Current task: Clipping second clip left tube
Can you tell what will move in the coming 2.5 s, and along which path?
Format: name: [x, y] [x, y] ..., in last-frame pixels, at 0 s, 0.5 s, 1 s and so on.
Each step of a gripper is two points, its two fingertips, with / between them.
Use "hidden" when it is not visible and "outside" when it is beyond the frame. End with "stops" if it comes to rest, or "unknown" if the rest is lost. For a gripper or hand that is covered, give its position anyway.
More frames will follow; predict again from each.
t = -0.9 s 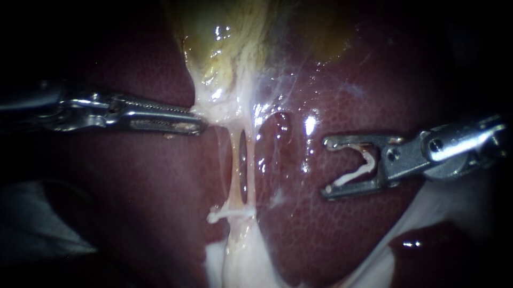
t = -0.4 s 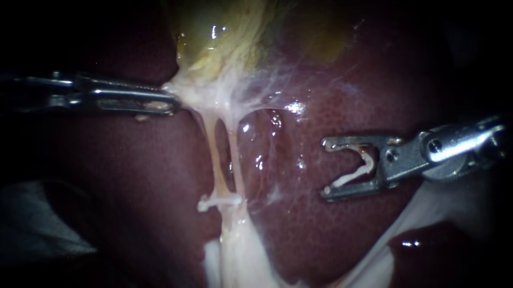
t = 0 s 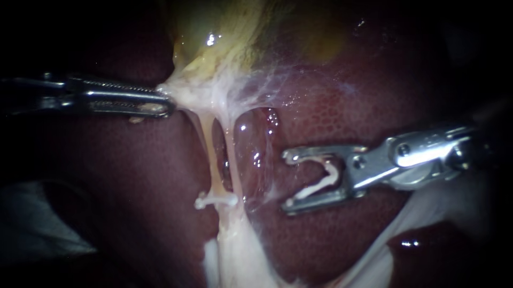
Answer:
white surgical clip: [317, 178] [253, 184] [246, 185] [215, 185] [213, 197] [211, 196]
white surgical clip: [216, 201] [217, 201] [218, 201] [217, 202] [215, 210] [215, 215]
right gripper: [284, 154]/[284, 208] [224, 167]/[220, 212] [221, 171]/[218, 210] [183, 172]/[186, 212] [179, 191]/[183, 219] [176, 195]/[179, 209]

